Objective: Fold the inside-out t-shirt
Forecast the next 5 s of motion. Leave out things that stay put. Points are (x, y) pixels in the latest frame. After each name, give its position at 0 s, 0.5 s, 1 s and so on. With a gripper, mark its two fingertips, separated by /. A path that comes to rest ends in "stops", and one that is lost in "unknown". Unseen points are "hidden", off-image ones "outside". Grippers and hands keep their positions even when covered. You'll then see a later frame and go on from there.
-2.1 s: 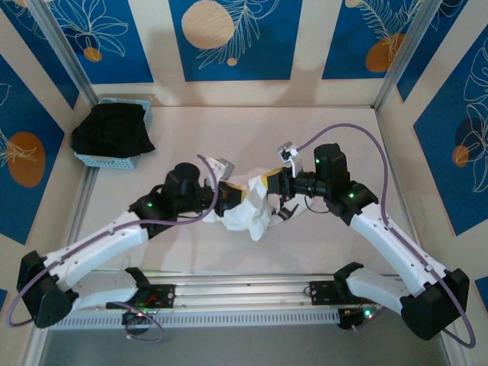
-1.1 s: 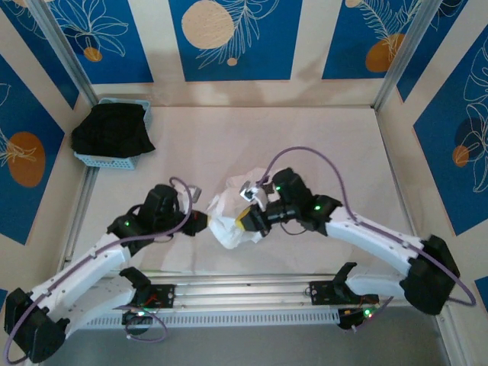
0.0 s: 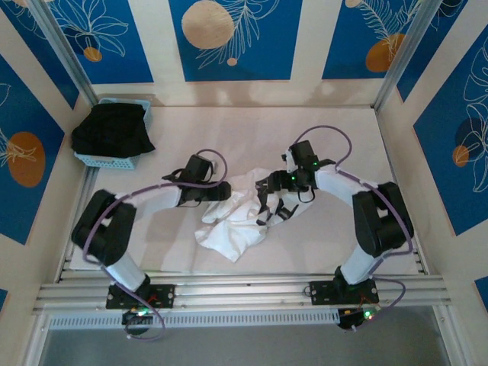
white t-shirt: (247, 210) (244, 188) (261, 156) (262, 174) (263, 181) (264, 181) (266, 179) (268, 178) stops
robot's left gripper: (210, 192)/(227, 192) (217, 167)/(218, 167) (183, 158)/(197, 157) (187, 202)/(204, 200) (182, 200)/(200, 197) (202, 201)/(218, 200) (209, 193)/(225, 196) (236, 191)/(246, 197) (253, 184)/(253, 184) (240, 170)/(240, 170) (243, 176)/(243, 176)
robot's right gripper: (271, 185)/(289, 185) (280, 150)/(281, 150) (277, 172)/(289, 165) (256, 200)/(270, 194) (229, 200)/(234, 196) (251, 175)/(251, 175) (263, 178)/(263, 178) (263, 179)/(264, 179) (275, 178)/(275, 177) (277, 167)/(277, 167) (276, 189)/(284, 185)

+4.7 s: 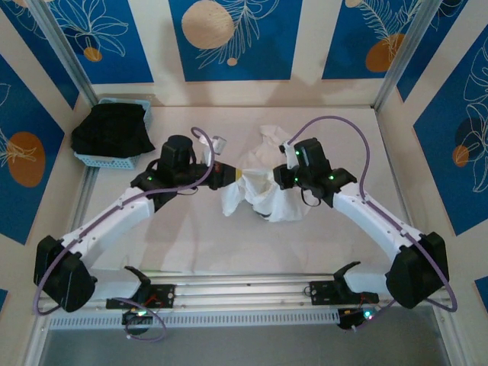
robot's left gripper: (241, 173)/(241, 173) (243, 176)/(243, 176) (242, 177)/(242, 177) (224, 170)/(224, 170) (221, 192)/(232, 194) (233, 200)/(246, 202) (239, 191)/(248, 192) (243, 182)/(243, 182) (235, 183)/(235, 183) stops
robot's right gripper: (276, 172)/(280, 171) (267, 200)/(274, 196) (264, 192)/(274, 190) (259, 183)/(260, 182) (257, 184)/(257, 184) (257, 184)/(257, 184) (258, 183)/(258, 182) (270, 180)/(270, 180) (267, 183)/(271, 182) (256, 192)/(262, 182) (248, 185)/(248, 185)

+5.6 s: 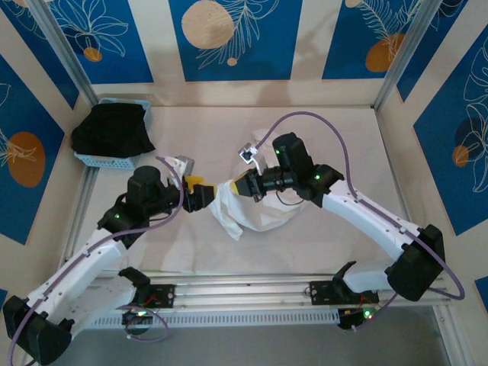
robot's left gripper: (203, 180)/(216, 186) (224, 182)/(231, 191) (227, 189)/(227, 189) (227, 189)/(227, 189) (220, 181)/(220, 181) (211, 173)/(216, 175) (214, 186)/(225, 192) (237, 190)/(241, 192) (243, 184)/(243, 184) (246, 179)/(246, 179) (189, 176)/(191, 176)
robot's right gripper: (232, 185)/(232, 185) (234, 188)/(234, 188) (247, 187)/(252, 180) (246, 195)/(251, 186) (245, 188)/(245, 187) (250, 189)/(251, 189) (247, 188)/(247, 188) (250, 186)/(250, 186) (254, 179)/(254, 179) (264, 194)/(269, 189) (228, 226)/(234, 215)

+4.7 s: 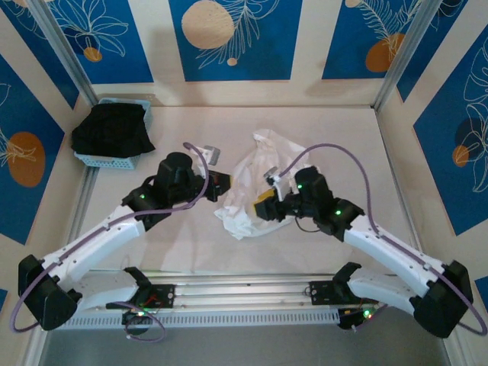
white t-shirt: (267, 185) (267, 185) (267, 185) (268, 185) (269, 185) (269, 185) (267, 181) (262, 174) (268, 189) stops
robot's left gripper: (232, 178)/(232, 178) (181, 178)/(183, 177) (182, 181)/(185, 180) (198, 188)/(202, 187) (229, 196)/(238, 197) (250, 195)/(259, 197) (254, 182)/(254, 182) (216, 139)/(216, 139) (238, 187)/(238, 187) (244, 186)/(252, 187) (246, 193)/(254, 197)
robot's right gripper: (253, 205)/(259, 198) (221, 223)/(227, 212) (230, 215)/(231, 214) (252, 211)/(252, 210) (271, 221)/(271, 220) (272, 219)/(272, 219) (275, 205)/(275, 205) (274, 161)/(274, 160) (290, 182)/(290, 182) (302, 185)/(303, 185) (312, 187)/(312, 187)

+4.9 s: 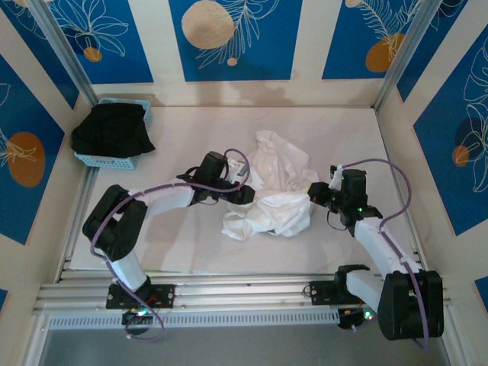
robot's left gripper: (247, 194)/(255, 197) (245, 183)/(251, 195) (257, 182)/(256, 197) (264, 188)/(262, 196) (270, 183)/(269, 188) (269, 192)/(267, 198) (269, 194)/(269, 194) (245, 158)/(245, 158) (240, 186)/(240, 186) (243, 167)/(248, 170) (256, 183)/(265, 185)
robot's right gripper: (310, 187)/(310, 187) (311, 185)/(312, 185) (310, 185)/(310, 185) (310, 184)/(310, 185) (310, 184)/(310, 185) (310, 184)/(310, 185) (310, 183)/(311, 183) (312, 158)/(313, 158) (295, 159)/(295, 159) stops

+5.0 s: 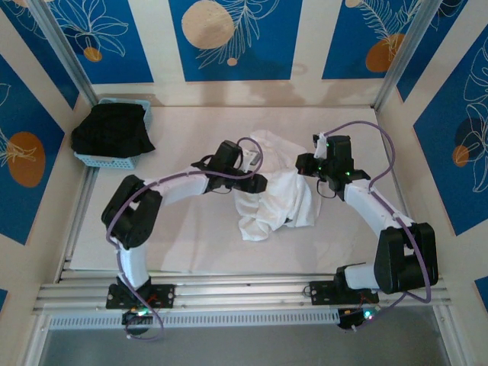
white t-shirt: (276, 186) (276, 186) (276, 186) (276, 186) (276, 186) (266, 183) (249, 180) (248, 179) (238, 167) (225, 156) (223, 182)
robot's left gripper: (257, 183)/(266, 185) (254, 186)/(265, 187) (260, 181)/(267, 182) (260, 182)/(269, 183) (268, 181)/(268, 181) (243, 166)/(243, 166) (195, 153)/(195, 153) (194, 155)/(194, 155) (160, 122)/(160, 122) (126, 108)/(126, 108) (147, 154)/(147, 154)
robot's right gripper: (298, 160)/(298, 160) (299, 159)/(299, 159) (299, 159)/(299, 159) (299, 159)/(299, 159) (300, 159)/(300, 159) (287, 162)/(290, 162) (289, 159)/(300, 160) (286, 177)/(290, 176) (317, 130)/(318, 130) (320, 128)/(320, 128) (285, 174)/(286, 175)

